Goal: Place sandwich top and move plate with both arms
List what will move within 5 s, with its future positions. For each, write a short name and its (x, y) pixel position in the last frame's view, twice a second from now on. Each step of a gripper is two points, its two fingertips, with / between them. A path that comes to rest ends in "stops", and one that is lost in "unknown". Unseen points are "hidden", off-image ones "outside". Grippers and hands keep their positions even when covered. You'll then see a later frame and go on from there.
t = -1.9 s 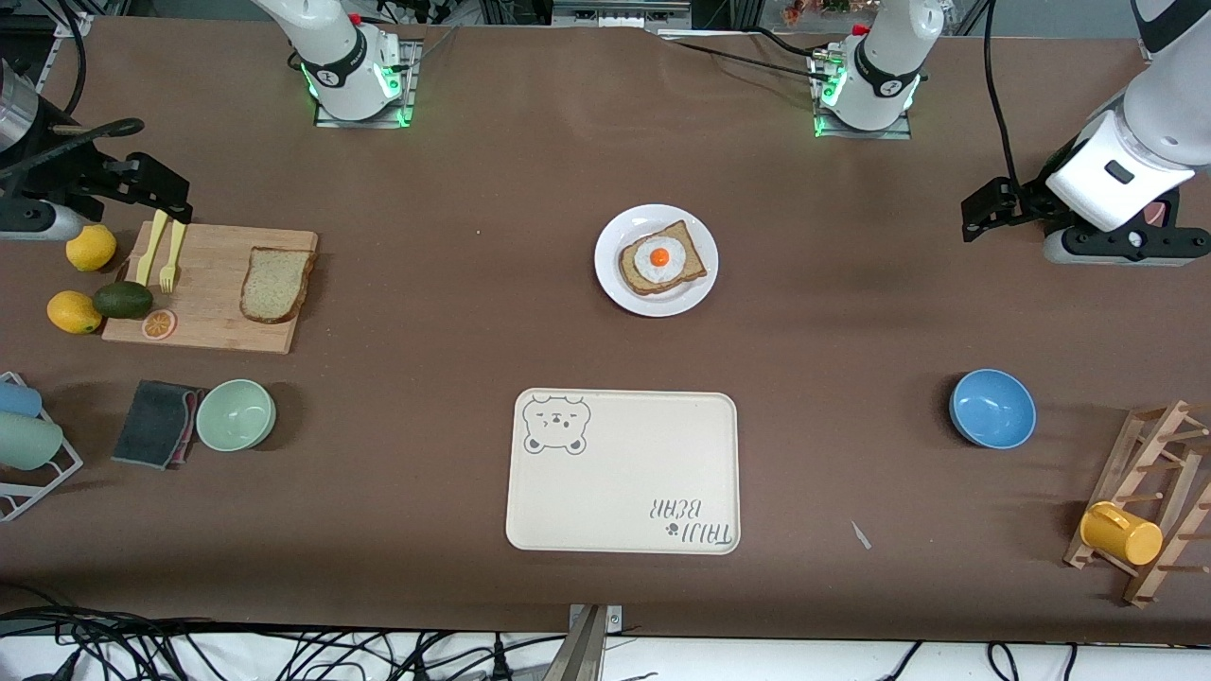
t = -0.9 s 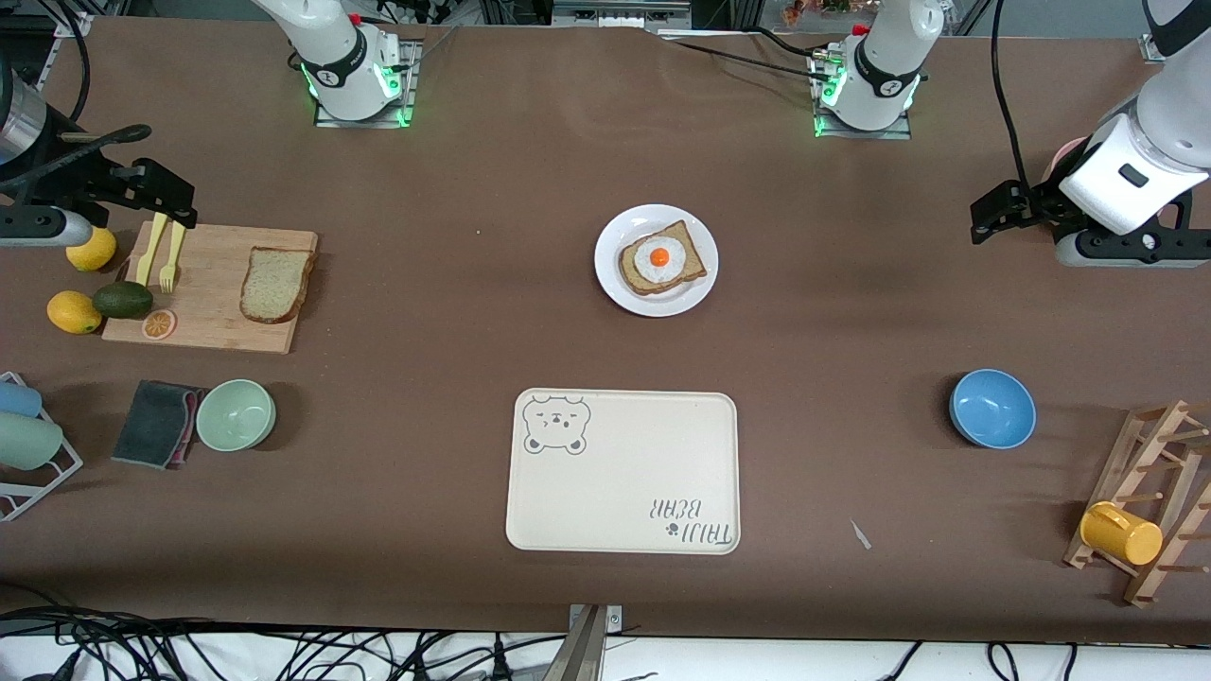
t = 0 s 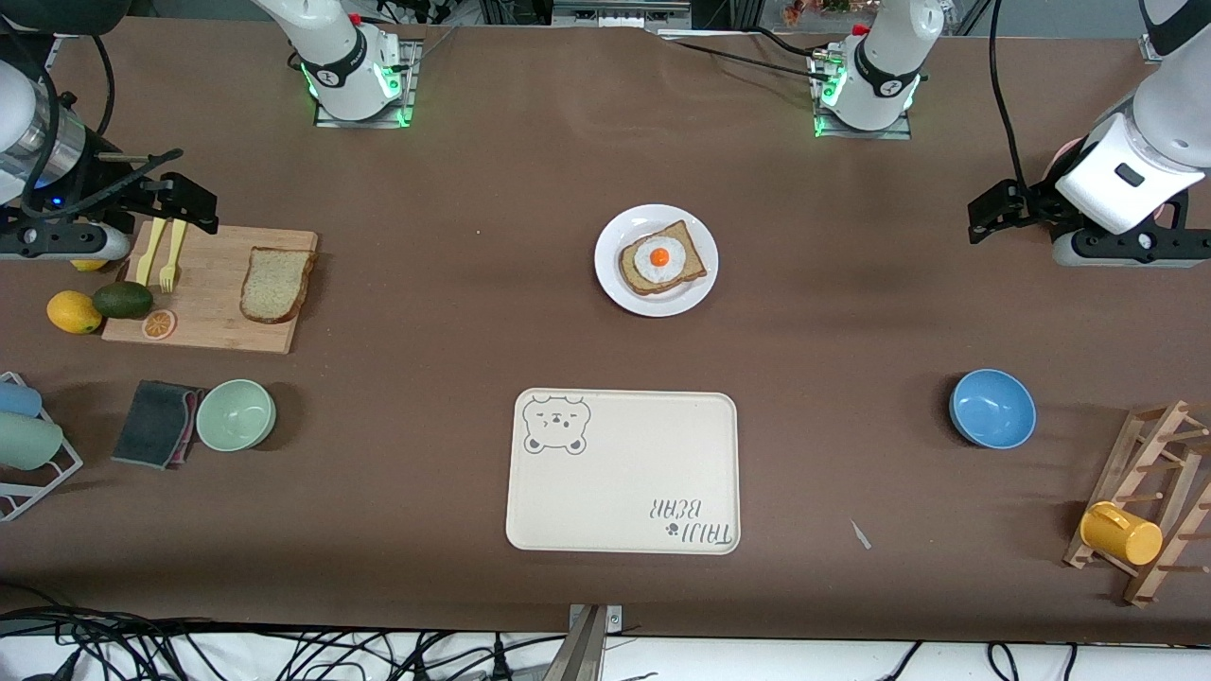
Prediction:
plain bread slice: (274, 284) (274, 284) (274, 284) (274, 284) (274, 284) (274, 284) (274, 284) (320, 290) (456, 277) (593, 265) (642, 257)
robot's right gripper: (135, 226)/(212, 227) (162, 252)/(234, 252) (230, 274)/(293, 273) (262, 269)/(320, 275) (268, 275)/(321, 283) (279, 281)/(316, 290) (288, 284)/(298, 286) (296, 300)/(302, 302) (418, 292)/(423, 295) (602, 275)/(606, 279) (649, 267)/(652, 272)

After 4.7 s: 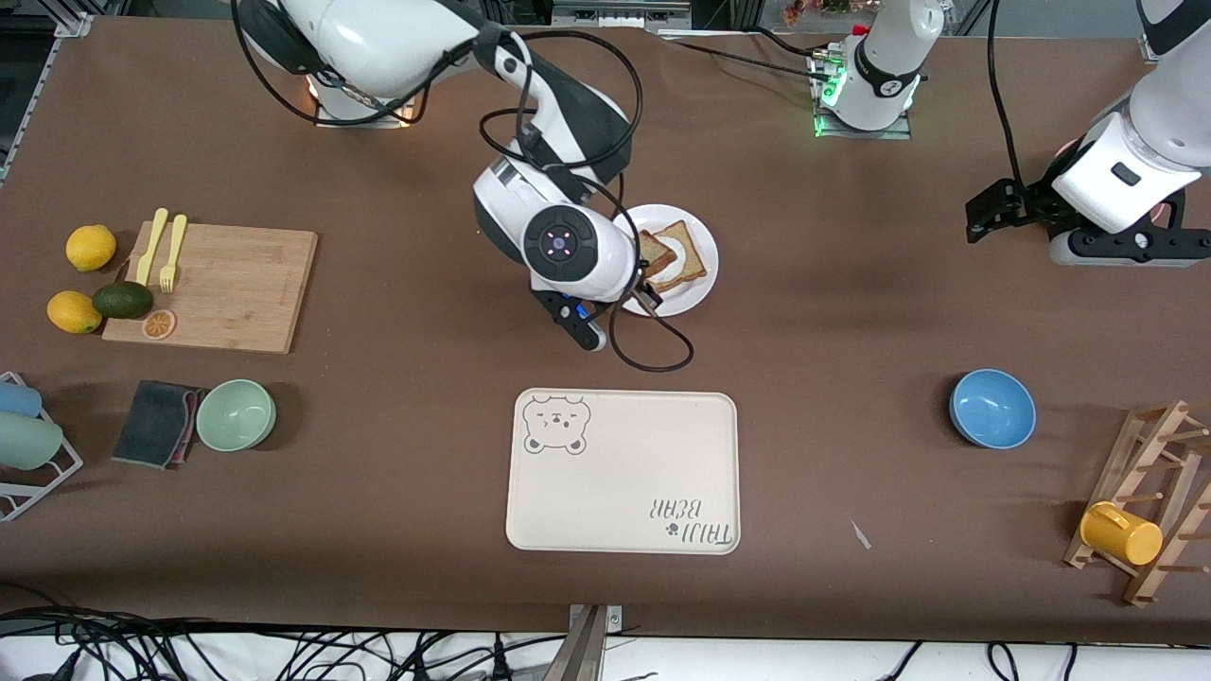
plain bread slice: (636, 261) (646, 256) (655, 250) stops
robot's left gripper: (971, 235)/(1046, 236) (971, 235)/(1046, 236) (971, 235)/(1046, 236) (971, 235)/(1045, 236) (970, 234)/(1045, 236) (969, 234)/(1044, 236) (959, 232)/(1032, 234) (947, 225)/(1020, 228) (866, 223)/(923, 233) (806, 269)/(857, 277) (715, 295)/(753, 308)
robot's right gripper: (633, 276)/(637, 280) (646, 265)/(648, 269) (656, 251)/(659, 256) (663, 254)/(665, 258) (658, 246)/(673, 276) (600, 253)/(637, 295) (468, 275)/(519, 304) (301, 287)/(359, 303) (175, 280)/(241, 287) (119, 273)/(193, 277) (123, 262)/(197, 266)

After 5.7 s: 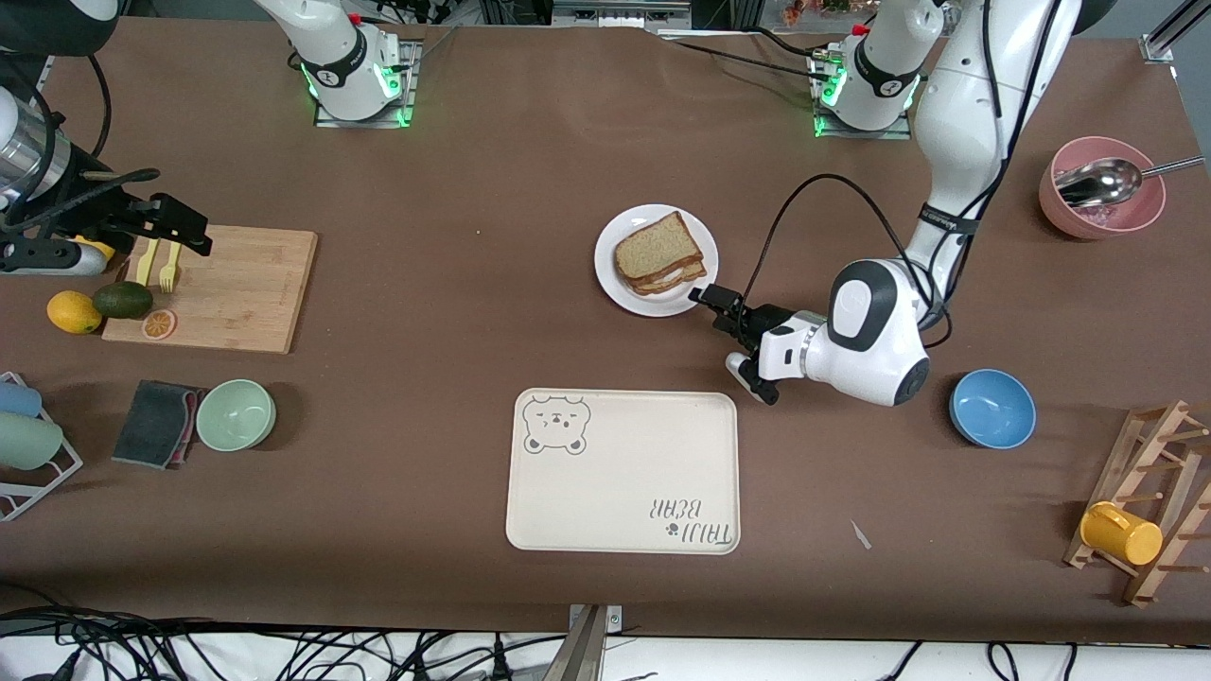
plain bread slice: (658, 248) (658, 248) (658, 248) (657, 249) (653, 251) (649, 253) (643, 266) (637, 286) (641, 344) (647, 411) (653, 478)
white plate: (657, 261) (657, 261) (657, 261) (656, 261) (655, 260) (653, 259) (649, 271) (643, 290) (645, 344) (649, 405) (654, 466)
toast with fried egg: (662, 259) (662, 259) (662, 259) (662, 259) (661, 257) (661, 256) (656, 268) (650, 286) (652, 339) (656, 399) (659, 459)
robot's left gripper: (692, 293)/(715, 319) (684, 291)/(697, 319) (680, 291)/(688, 311) (677, 288)/(685, 306) (679, 288)/(684, 297) (682, 292)/(682, 294) (685, 295)/(685, 297) (679, 320)/(680, 321) (680, 364)/(681, 365) (700, 443)/(701, 444) (708, 479)/(709, 479)
robot's right gripper: (133, 247)/(205, 249) (149, 247)/(219, 247) (160, 246)/(231, 248) (159, 246)/(231, 248) (158, 246)/(230, 248) (159, 246)/(231, 248) (160, 246)/(232, 249) (169, 253)/(245, 253) (152, 248)/(228, 251) stops

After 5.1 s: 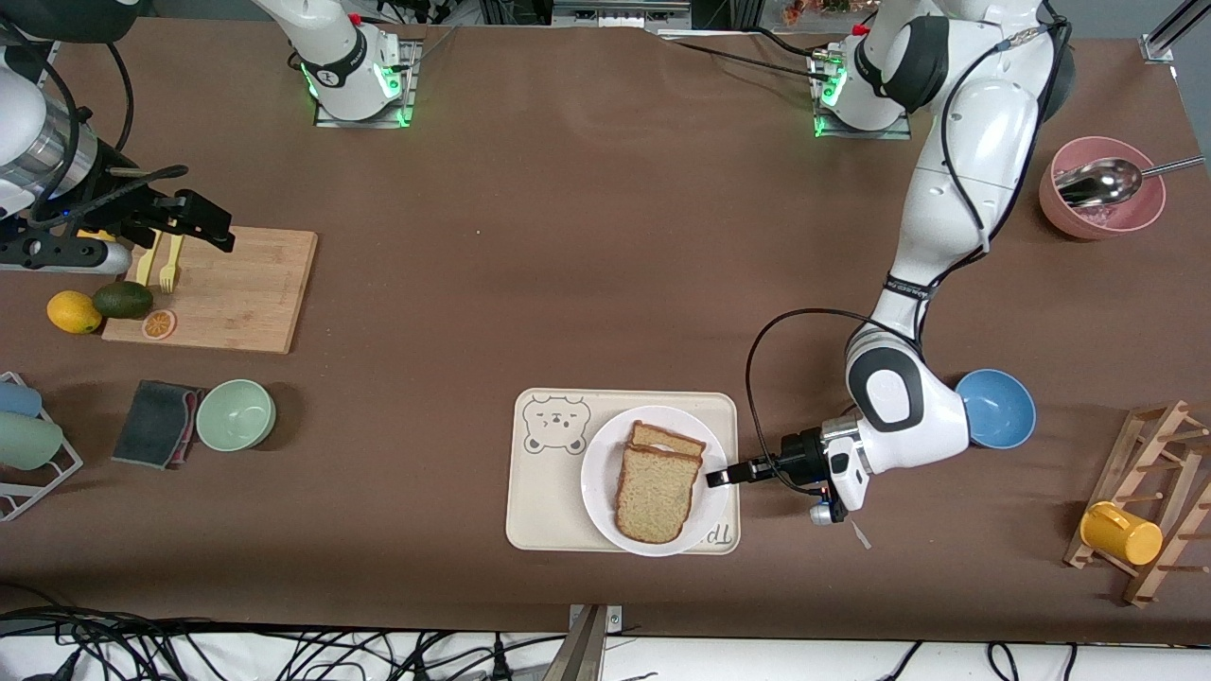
robot's left gripper: (708, 480)/(709, 480) (698, 474)/(698, 474) (690, 473)/(696, 473) (701, 477)/(722, 482) (734, 456)/(767, 473) (798, 425)/(845, 449) (888, 393)/(948, 414) (940, 314)/(1010, 332) (960, 257)/(1033, 275) (986, 259)/(1064, 267) (993, 241)/(1070, 246)
robot's right gripper: (156, 242)/(228, 245) (156, 241)/(228, 245) (156, 241)/(229, 244) (157, 241)/(229, 244) (156, 241)/(228, 244) (145, 242)/(217, 246) (140, 246)/(211, 252) (121, 254)/(195, 259) (144, 270)/(220, 273) (154, 272)/(229, 274) (150, 279)/(223, 284)

